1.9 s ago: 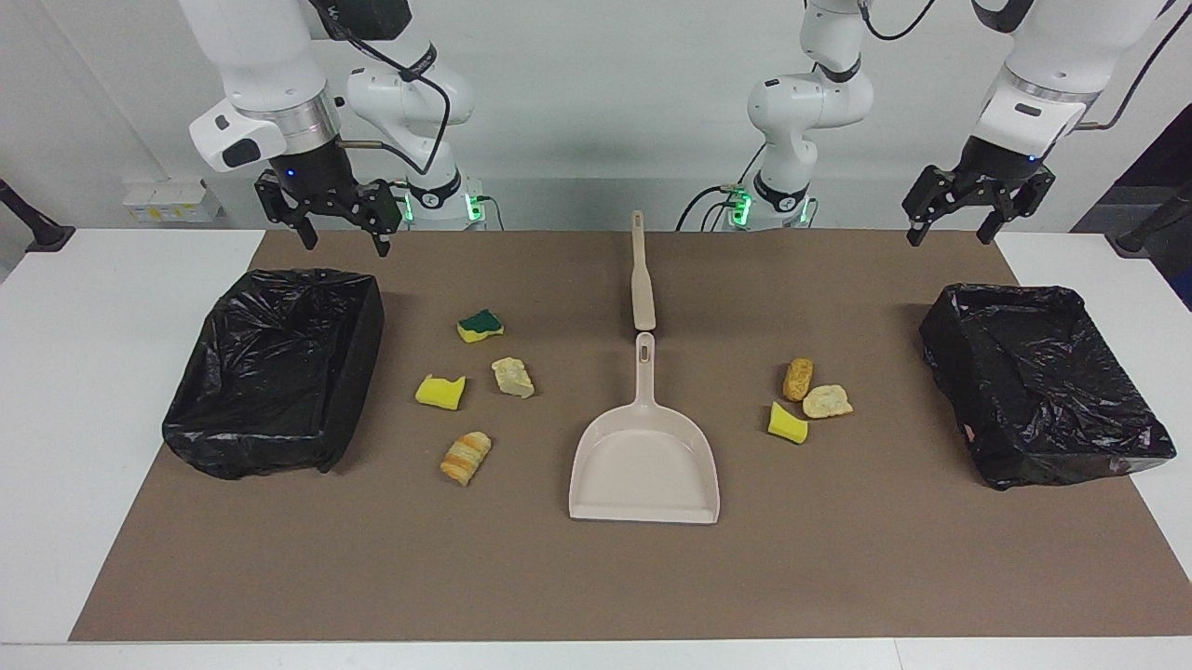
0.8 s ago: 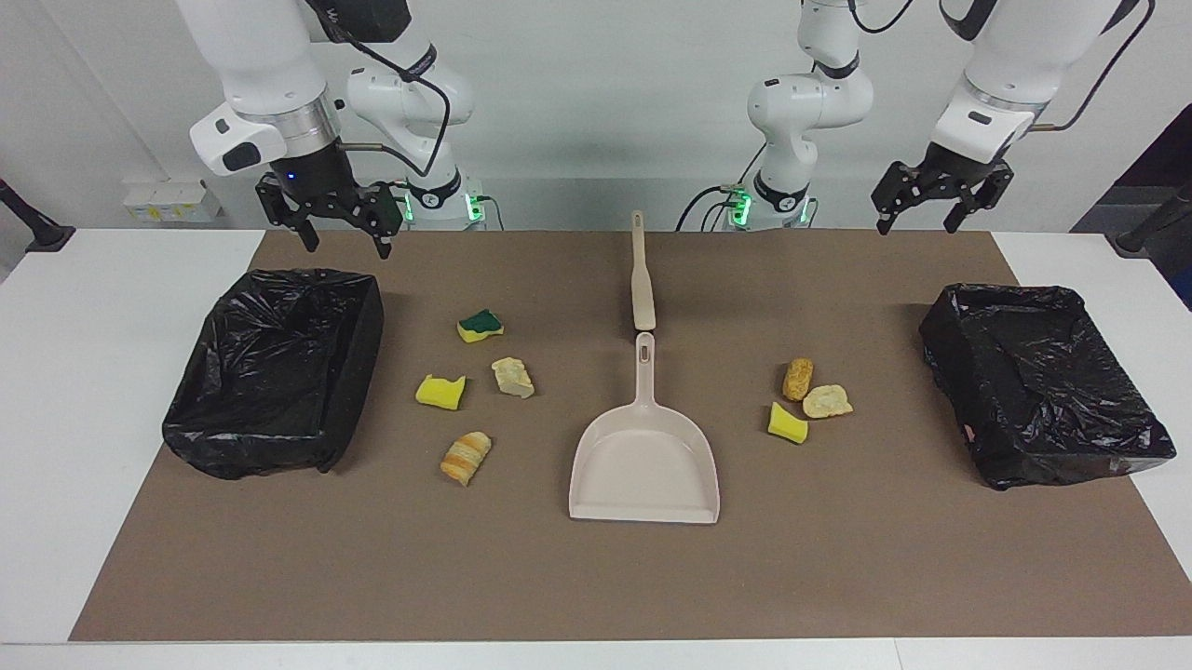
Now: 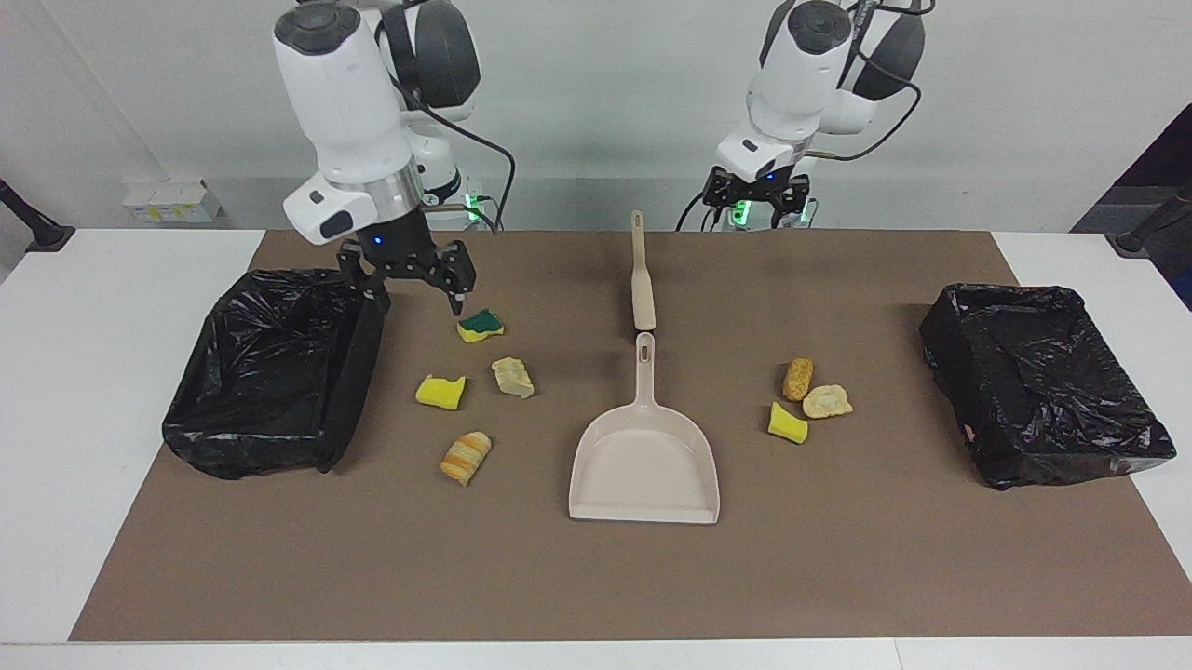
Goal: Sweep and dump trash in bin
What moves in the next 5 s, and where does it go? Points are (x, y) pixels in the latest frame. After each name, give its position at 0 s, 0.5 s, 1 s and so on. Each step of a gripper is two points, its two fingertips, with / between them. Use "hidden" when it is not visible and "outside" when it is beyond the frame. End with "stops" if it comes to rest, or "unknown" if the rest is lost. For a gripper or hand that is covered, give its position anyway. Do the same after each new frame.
beige dustpan: (644, 456) (644, 456) (644, 456) (642, 456) (637, 459) (648, 463) (656, 439) (642, 424) stops
beige hand brush: (641, 279) (641, 279) hidden hidden hidden (704, 292) (806, 286) (878, 318) (838, 341) (789, 354) (725, 356)
brown bread roll: (797, 378) (797, 378) (797, 378) (797, 378) (797, 378) (797, 378) (797, 378) (797, 378) (794, 378) (757, 383) (698, 387)
cut croissant piece: (827, 400) (827, 400) (827, 400) (827, 400) (827, 400) (827, 400) (827, 400) (827, 400) (819, 402) (774, 412) (715, 420)
yellow sponge piece: (788, 423) (788, 423) (788, 423) (788, 423) (788, 423) (788, 423) (788, 423) (788, 423) (788, 423) (763, 434) (732, 447)
robot's left gripper: (715, 220)/(768, 225) (640, 232)/(686, 236) (615, 242)/(658, 245) (622, 248)/(652, 249) (639, 250)/(651, 250) (686, 246)/(698, 245) (773, 235)/(786, 231) (848, 276)/(859, 272) (801, 302)/(813, 300) (759, 317)/(771, 315) (690, 307)/(703, 306)
robot's right gripper: (392, 313)/(458, 315) (533, 370)/(591, 376) (612, 376)/(665, 382) (623, 390)/(663, 394) (633, 394)/(651, 396) (619, 398)/(637, 395) (602, 392)/(616, 382) (584, 397)/(590, 382) (580, 411)/(582, 396) stops

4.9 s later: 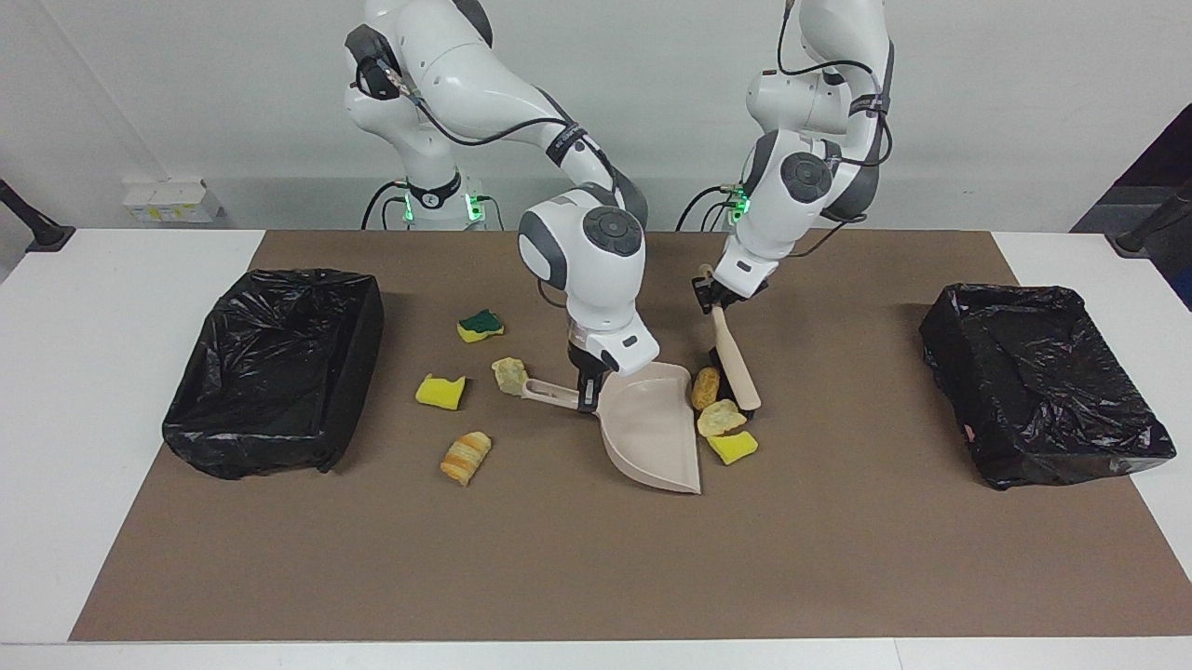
beige dustpan: (643, 423) (643, 423) (644, 423) (644, 423) (644, 423) (645, 423) (646, 423) (649, 421) (650, 421) (634, 428) (569, 420)
beige hand brush: (732, 354) (697, 363) (757, 372) (740, 372) (719, 372) (691, 359) (686, 349) (699, 322) (729, 292) (725, 273) (689, 283)
brown bread roll: (706, 387) (668, 387) (672, 384) (673, 383) (674, 383) (653, 386) (647, 387) (649, 387) (650, 387) (634, 393) (572, 382)
cut croissant piece: (721, 419) (694, 426) (684, 433) (681, 433) (678, 432) (652, 431) (633, 428) (635, 428) (635, 428) (619, 435) (554, 430)
yellow sponge piece: (732, 447) (732, 447) (732, 447) (722, 442) (711, 438) (685, 434) (664, 429) (667, 427) (669, 426) (654, 434) (592, 427)
robot's left gripper: (702, 311)/(714, 309) (673, 313)/(685, 313) (728, 321)/(741, 320) (767, 343)/(780, 345) (716, 326)/(730, 328) (685, 309)/(698, 311) (687, 296)/(701, 299) (702, 265)/(716, 268) (725, 237)/(739, 237) (715, 216)/(728, 216) (658, 241)/(670, 240)
robot's right gripper: (585, 412)/(587, 397) (585, 412)/(587, 397) (588, 412)/(589, 397) (588, 412)/(589, 397) (587, 414)/(589, 399) (587, 414)/(589, 399) (588, 414)/(590, 399) (590, 415)/(591, 400) (591, 416)/(592, 401) (578, 423)/(579, 408) (515, 424)/(516, 407)

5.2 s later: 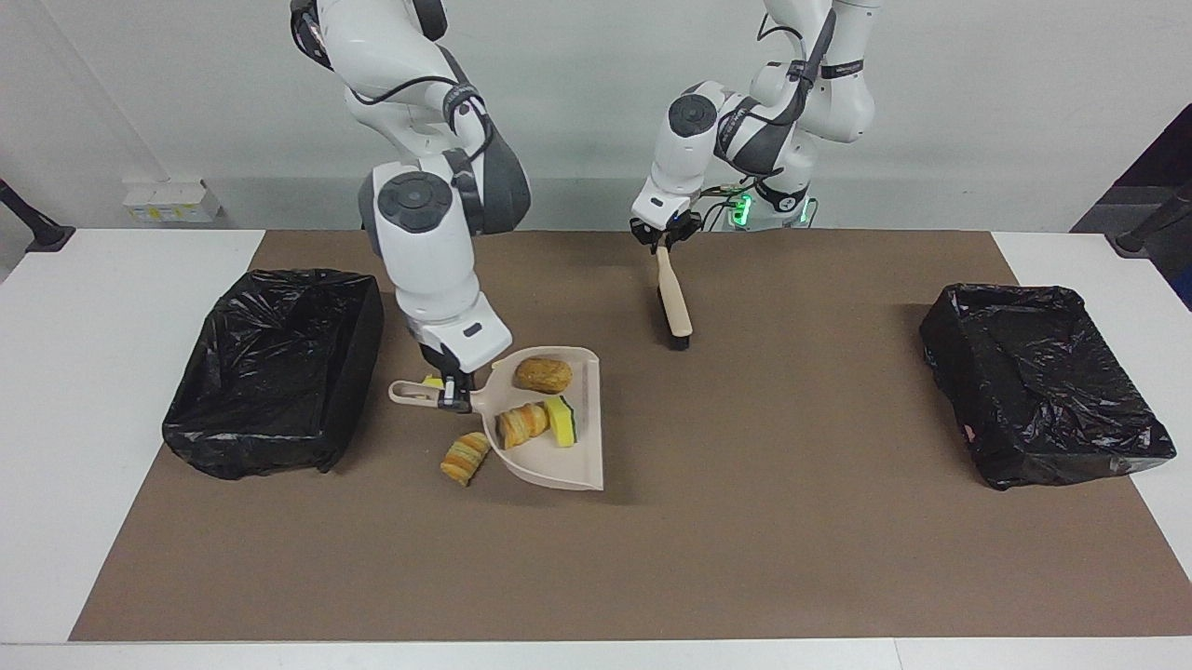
beige dustpan: (536, 413) (394, 389) (286, 352) (236, 333) (236, 339) (235, 338) (198, 324) (227, 333) (303, 370) (436, 449) (548, 497)
brown bread roll: (542, 374) (414, 349) (304, 315) (257, 299) (268, 306) (320, 319) (307, 326) (307, 326) hidden (307, 326) (307, 326)
cut croissant piece: (521, 424) (388, 400) (275, 364) (228, 344) (240, 349) (296, 363) (298, 374) (298, 374) hidden (298, 374) (298, 374)
yellow sponge piece: (561, 421) (427, 397) (314, 360) (267, 341) (279, 349) (326, 359) (324, 359) (324, 359) hidden (324, 359) (324, 359)
robot's left gripper: (652, 251)/(663, 250) (648, 254)/(665, 252) (647, 257)/(690, 251) (719, 257)/(767, 253) (829, 249)/(881, 247) (904, 247)/(959, 245) (925, 274)/(986, 272) (929, 264)/(991, 262) (936, 246)/(1000, 244) (902, 237)/(963, 238) (910, 237)/(971, 237)
robot's right gripper: (468, 411)/(471, 394) (327, 387)/(333, 369) (186, 337)/(193, 320) (161, 325)/(166, 311) (163, 325)/(167, 309) (170, 322)/(172, 305) (128, 297)/(130, 280) (115, 278)/(124, 263) (226, 317)/(240, 305) (377, 385)/(395, 375) (516, 427)/(536, 424)

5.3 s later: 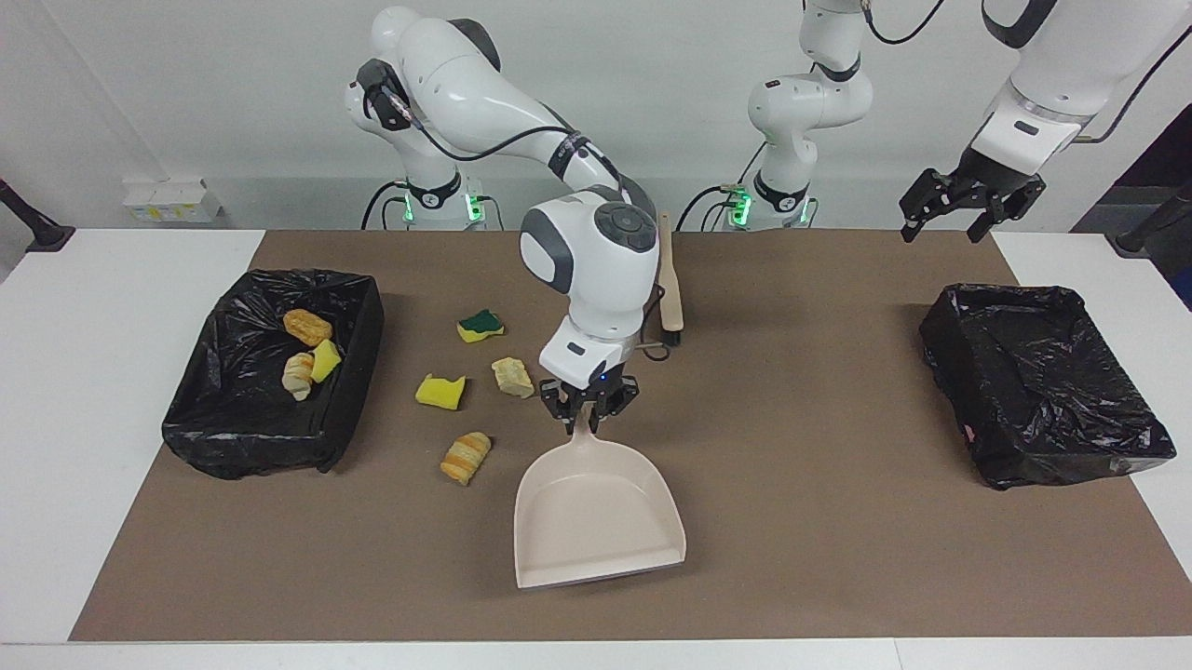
beige dustpan: (596, 506) (643, 486) (682, 459) stops
robot's right gripper: (570, 431)/(589, 430) (627, 417)/(646, 416) (665, 393)/(683, 393) (662, 395)/(680, 395) (657, 387)/(683, 386) (653, 316)/(694, 317) (641, 249)/(688, 249) (638, 247)/(679, 247) (646, 253)/(679, 252) (656, 254)/(681, 253) (663, 252)/(679, 251)

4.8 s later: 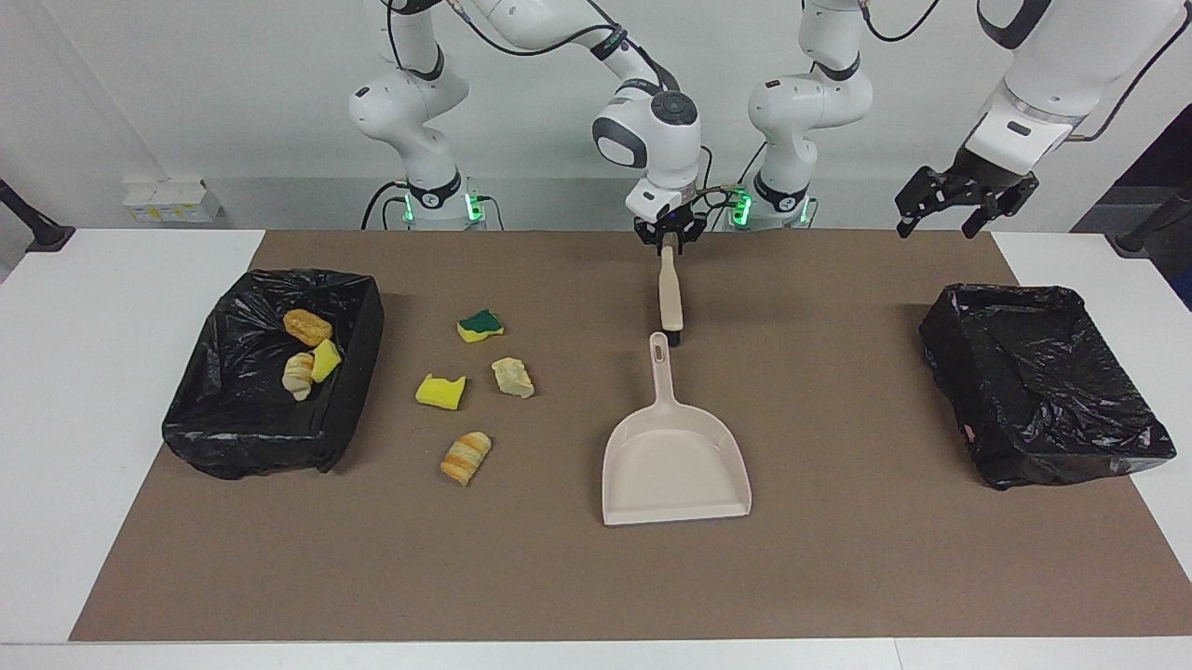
beige dustpan: (674, 456) (674, 456) (674, 456) (674, 456) (674, 456) (674, 456) (674, 456) (661, 459) (648, 461) (667, 430) (706, 390)
beige hand brush: (669, 285) (674, 287) (664, 280) (586, 282) (503, 297) (477, 288) (488, 283) (489, 309) (490, 334) (427, 345) (404, 353)
green-topped sponge piece: (480, 326) (480, 326) (480, 326) (480, 326) (480, 326) (480, 326) (481, 326) (489, 353) (497, 381) stops
pale bread chunk: (512, 378) (512, 378) (512, 378) (512, 378) (512, 378) (512, 378) (512, 378) (520, 393) (529, 409) stops
robot's left gripper: (906, 233)/(966, 232) (906, 233)/(966, 232) (906, 232)/(966, 232) (893, 234)/(953, 234) (732, 289)/(789, 290) (628, 356)/(678, 361) (630, 360)/(672, 365) (633, 356)/(661, 360) (654, 362)/(673, 365) (706, 348)/(723, 357) (784, 327)/(795, 341)
robot's right gripper: (660, 254)/(680, 253) (665, 251)/(677, 250) (655, 245)/(667, 245) (593, 234)/(606, 236) (522, 249)/(535, 255) (505, 244)/(516, 252) (517, 246)/(527, 254) (526, 278)/(536, 285) (521, 286)/(532, 292) (449, 291)/(463, 296) (417, 301)/(431, 305)

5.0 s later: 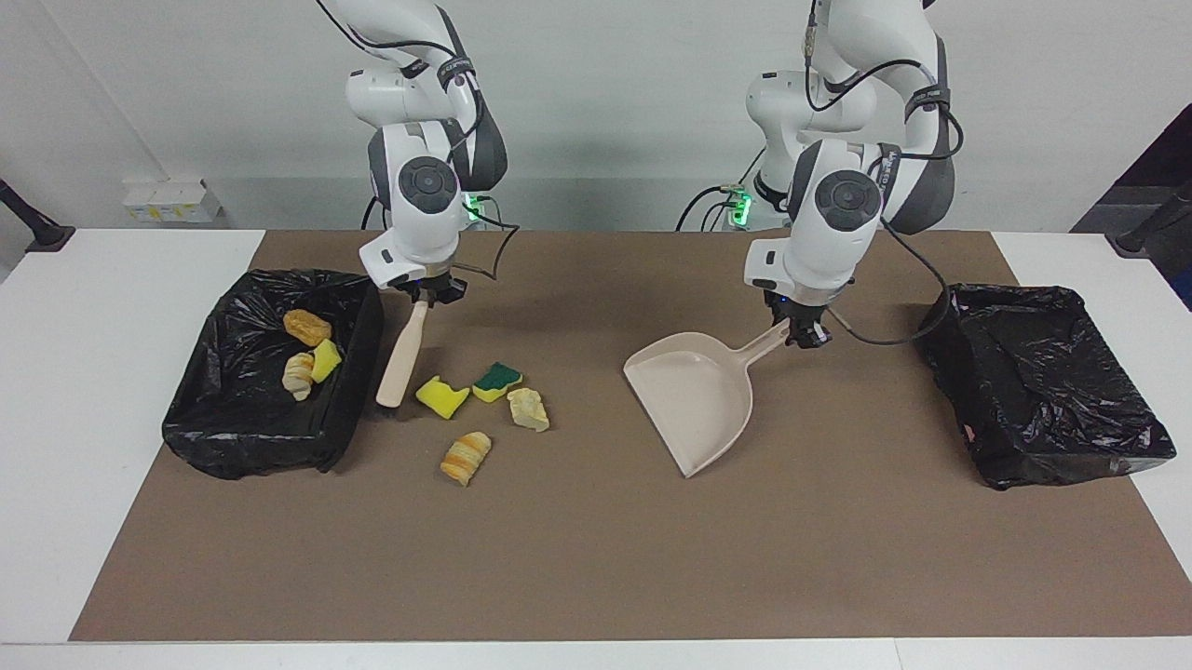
beige dustpan: (700, 391) (723, 379) (701, 367) (684, 365) (682, 367) (683, 370) stops
beige hand brush: (402, 352) (463, 357) (548, 356) (591, 350) (642, 334) (603, 343) (488, 390) (392, 439) (489, 446) (621, 394) (650, 353)
green-topped sponge piece: (497, 381) (525, 374) (573, 360) (616, 355) (666, 343) (669, 346) (669, 354) (669, 356) (669, 356) (670, 354) (684, 350)
yellow sponge piece: (441, 396) (489, 394) (574, 389) (622, 385) (680, 373) (682, 376) (683, 382) (683, 383) (683, 383) (694, 382) (703, 381)
pale bread chunk: (529, 409) (552, 411) (592, 413) (622, 420) (653, 422) (656, 423) (660, 431) (661, 432) (661, 432) (665, 434) (689, 427)
striped croissant piece: (466, 456) (466, 456) (466, 456) (466, 456) (466, 456) (466, 456) (466, 456) (466, 456) (513, 431) (645, 374) (669, 362)
robot's left gripper: (779, 328)/(791, 342) (844, 308)/(855, 323) (784, 311)/(794, 326) (761, 311)/(771, 324) stops
robot's right gripper: (417, 301)/(431, 305) (469, 305)/(483, 306) (538, 306)/(552, 305) (586, 303)/(599, 301) (624, 288)/(638, 285) (583, 291)/(596, 288) (469, 336)/(484, 335) (377, 379)/(393, 377) (469, 388)/(483, 386) (598, 339)/(611, 335) (623, 304)/(636, 299)

